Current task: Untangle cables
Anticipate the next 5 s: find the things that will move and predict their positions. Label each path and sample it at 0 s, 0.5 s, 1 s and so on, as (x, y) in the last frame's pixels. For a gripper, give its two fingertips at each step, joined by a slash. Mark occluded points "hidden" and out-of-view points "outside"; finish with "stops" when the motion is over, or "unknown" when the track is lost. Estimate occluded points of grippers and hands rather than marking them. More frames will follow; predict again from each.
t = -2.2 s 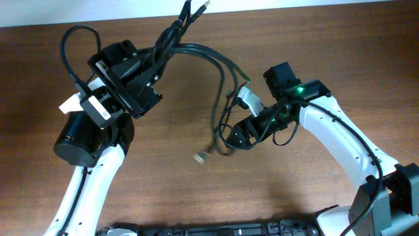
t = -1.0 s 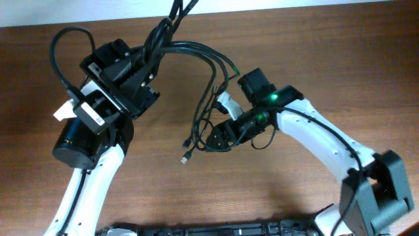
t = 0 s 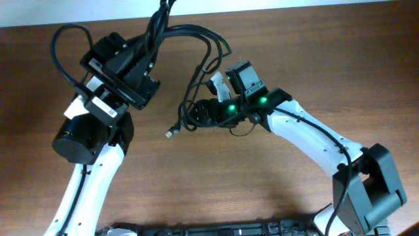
tangled black cable bundle: (187, 51) (184, 47) (181, 49) (177, 51) (179, 60) (195, 70) (206, 87) (213, 106) (216, 108) (217, 104) (217, 102)
robot's left gripper: (159, 34)/(160, 35) (154, 30)/(155, 31) (154, 30)/(155, 31) (153, 30)/(154, 30) (147, 14)/(148, 15) outside (144, 40)/(144, 40) (154, 68)/(184, 88) (200, 80)/(217, 107) (244, 108)/(246, 139) (254, 112)/(254, 130)
robot's right gripper: (185, 121)/(205, 122) (181, 113)/(201, 113) (177, 111)/(196, 110) (166, 118)/(170, 117) (168, 123)/(168, 123) (215, 123)/(215, 123) (247, 107)/(247, 107) (268, 90)/(268, 90) (272, 87)/(272, 87) (264, 82)/(264, 82) (260, 84)/(260, 84)

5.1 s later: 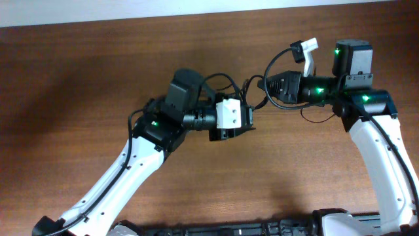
tangled black cable bundle: (217, 102) (217, 101) (217, 101) (217, 101) (217, 99) (219, 97) (226, 107) (229, 112) (228, 113) (228, 114) (237, 120)
robot's left gripper: (253, 108)/(254, 127) (252, 102)/(256, 121) (258, 107)/(260, 119) (257, 109)/(257, 109) (243, 93)/(243, 93) (240, 90)/(240, 90) (225, 81)/(244, 105) (185, 86)/(214, 107) (149, 105)/(182, 108) (152, 125)/(179, 116) (172, 111)/(172, 111)
robot's right gripper: (260, 84)/(260, 84) (260, 84)/(260, 84) (260, 84)/(260, 84) (262, 85)/(262, 85) (269, 86)/(269, 86) (274, 88)/(274, 88) (290, 84)/(290, 84) (280, 83)/(300, 89) (280, 85)/(300, 92) (280, 89)/(300, 95) (280, 93)/(300, 99)

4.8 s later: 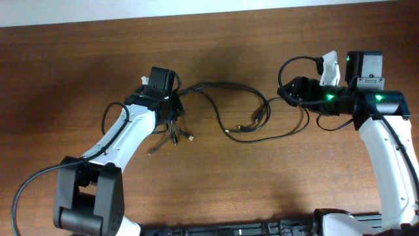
tangled black cable bundle: (228, 114) (252, 129) (275, 144) (285, 150) (290, 153) (296, 145) (281, 126) (280, 120) (280, 119) (280, 118) (279, 114)
robot's left gripper: (171, 111)/(171, 111) (206, 103)/(206, 103) (231, 112)/(231, 112) (248, 128)/(248, 128) (262, 129)/(262, 129) (257, 102)/(259, 113) (261, 83)/(268, 81) (271, 85)/(278, 67) (276, 72)/(280, 57) (282, 69)/(283, 64) (281, 63)/(281, 63)
robot's right gripper: (280, 91)/(300, 98) (272, 106)/(289, 102) (270, 135)/(282, 109) (269, 135)/(280, 106) (275, 128)/(275, 127) (282, 103)/(283, 103) (289, 75)/(289, 75) (292, 60)/(292, 60) (290, 61)/(290, 61) (290, 60)/(291, 60) (285, 61)/(293, 63)

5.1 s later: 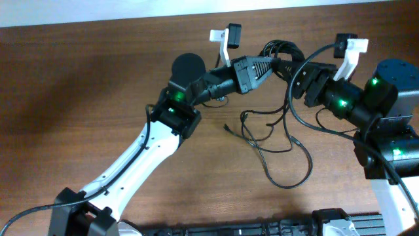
tangled black cable bundle: (278, 113) (257, 108) (274, 119) (271, 114) (257, 103) (257, 103) (271, 115) (276, 120) (279, 125) (279, 125) (271, 117)
robot's left gripper: (279, 62)/(279, 62) (251, 63)/(251, 63) (280, 94)/(281, 95) (279, 87)/(279, 87) (275, 74)/(275, 74) (232, 46)/(232, 46) (269, 76)/(269, 76) (278, 83)/(278, 84) (287, 92)/(287, 92) (281, 86)/(282, 86) (264, 70)/(264, 70)
robot's right gripper: (281, 65)/(293, 64) (286, 111)/(310, 91) (289, 109)/(303, 93) (296, 101)/(296, 100) (296, 101)/(296, 100) (285, 116)/(305, 94) (286, 113)/(304, 92) (297, 102)/(297, 101) stops

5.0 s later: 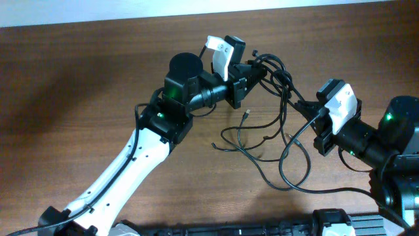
tangled black cable bundle: (271, 117) (271, 117) (274, 123) (278, 128) (278, 128) (278, 126) (279, 127) (279, 128) (279, 128) (277, 127) (272, 124)
robot's left gripper: (264, 70)/(264, 70) (264, 73)/(265, 73) (271, 87)/(271, 88) (283, 96)/(283, 96) (283, 97)/(283, 98) (285, 97)/(290, 117) (287, 96)/(288, 99) (291, 99)/(293, 103) (292, 99)/(292, 100) (291, 99)/(291, 99) (274, 91)/(275, 91)
robot's right gripper: (297, 104)/(297, 104) (297, 105)/(297, 104) (291, 108)/(305, 93) (298, 101)/(298, 100) (300, 98)/(300, 97) (301, 93)/(301, 92) (297, 94)/(298, 94) (295, 96)/(295, 95) (285, 105)/(303, 86) (299, 90)/(300, 90) (294, 93)/(295, 92)

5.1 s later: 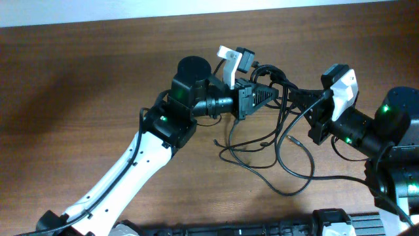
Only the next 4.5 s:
tangled black cable bundle: (271, 123) (268, 121) (249, 104) (270, 114) (280, 120) (283, 122) (277, 119) (273, 115) (284, 125) (289, 130)
robot's left gripper: (274, 91)/(274, 91) (271, 87)/(271, 87) (240, 60)/(241, 60) (276, 81)/(277, 81) (287, 89)/(287, 89) (290, 94)/(291, 94) (286, 92)/(287, 93) (268, 77)/(268, 77) (294, 102)/(295, 102) (297, 101)/(297, 102)
robot's right gripper: (294, 93)/(295, 93) (293, 100)/(293, 100) (284, 112)/(304, 94) (296, 104)/(313, 87) (304, 98)/(315, 88) (309, 90)/(310, 90) (311, 92)/(311, 92) (311, 105)/(333, 87) (313, 101)/(327, 89) (318, 96)/(318, 96)

